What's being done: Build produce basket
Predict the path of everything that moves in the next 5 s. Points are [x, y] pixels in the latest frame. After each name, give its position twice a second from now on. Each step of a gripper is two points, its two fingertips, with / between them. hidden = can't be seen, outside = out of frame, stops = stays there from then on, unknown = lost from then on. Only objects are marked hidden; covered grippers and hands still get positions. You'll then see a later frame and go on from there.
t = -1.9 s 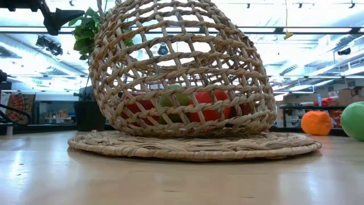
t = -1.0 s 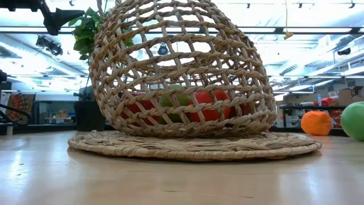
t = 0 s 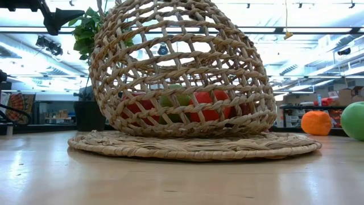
woven wicker basket: [183, 67] [187, 67] [192, 67] [200, 66] [198, 66] [196, 66] stops
red-yellow mango: hidden hidden [191, 49] [207, 44] [229, 67] [251, 90] [259, 100] stops
dark red apple: [140, 109] [144, 110] [149, 110] [159, 106] [157, 105] stops
olive green pear: [175, 105] [179, 105] [183, 105] [189, 103] stops
bright red tomato: [210, 107] [214, 107] [218, 107] [227, 107] stops
robot's right gripper: outside [171, 39]/[181, 60] [205, 58]/[196, 68] [222, 44]/[192, 51] [204, 46]/[181, 48] outside/[170, 6] outside outside outside outside outside

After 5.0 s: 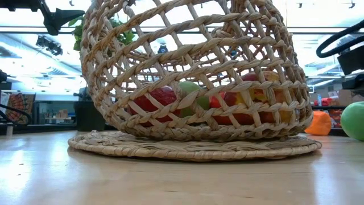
yellow lemon: hidden [359, 89] [312, 3] hidden hidden hidden hidden hidden hidden hidden hidden
robot's right gripper: outside outside/[361, 102] outside/[305, 21] outside outside outside outside outside outside outside outside

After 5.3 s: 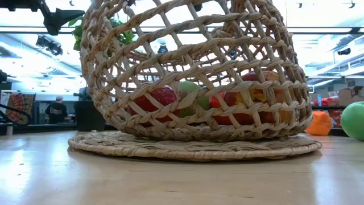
yellow lemon: hidden hidden hidden hidden hidden hidden hidden [147, 2] [164, 43] [142, 80] [136, 95]
robot's right gripper: outside outside outside outside outside outside outside outside [169, 56]/[156, 53] [177, 56]/[165, 61] outside/[185, 3]

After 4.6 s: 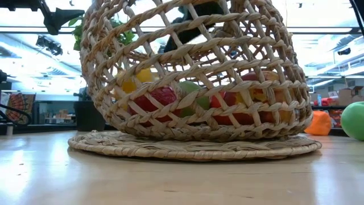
yellow lemon: [135, 87] [136, 98] [136, 103] stops
dark red apple: [154, 105] [162, 105] [169, 105] stops
robot's right gripper: [175, 47]/[165, 54] outside [266, 23]/[270, 34] [302, 68]/[304, 77] [343, 105]/[340, 109] [352, 109]/[345, 109] outside outside outside outside/[363, 119] [307, 85]/[315, 95]

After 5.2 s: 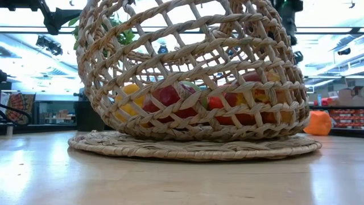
bright green apple: hidden hidden hidden hidden hidden [152, 36] [157, 56] [157, 73] [155, 75] stops
robot's right gripper: [275, 67]/[287, 80] outside outside outside outside outside/[165, 24] [171, 61]/[162, 68] [173, 56]/[163, 68] [173, 7]/[169, 27] outside/[192, 11] outside/[236, 12]

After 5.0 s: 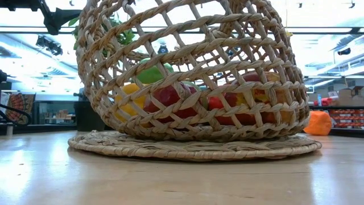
robot's right gripper: outside/[236, 12] [269, 0]/[271, 26] [296, 28]/[301, 58] outside outside outside outside outside outside outside outside

